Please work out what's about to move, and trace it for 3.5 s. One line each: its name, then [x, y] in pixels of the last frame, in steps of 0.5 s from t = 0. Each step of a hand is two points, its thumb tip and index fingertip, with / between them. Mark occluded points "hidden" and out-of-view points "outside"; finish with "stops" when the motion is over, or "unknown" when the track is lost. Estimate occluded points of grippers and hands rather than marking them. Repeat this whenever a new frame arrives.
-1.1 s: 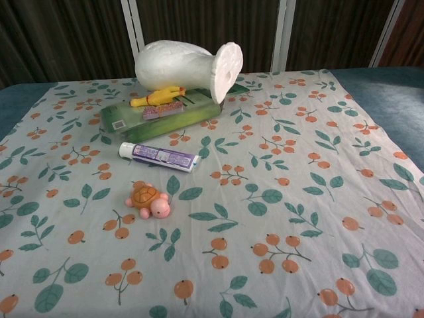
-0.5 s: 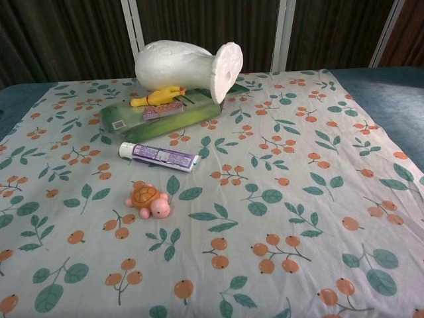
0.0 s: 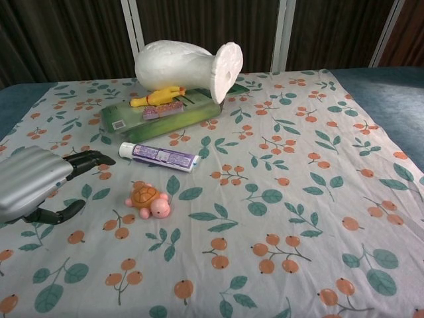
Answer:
five-fingered robot hand: [83, 202]/[114, 162] [121, 213]/[152, 181] [136, 211]/[156, 188] [141, 206]/[154, 188] [144, 212]/[168, 173] [146, 207]/[154, 188] [147, 202]/[161, 172] [146, 204]/[178, 152]

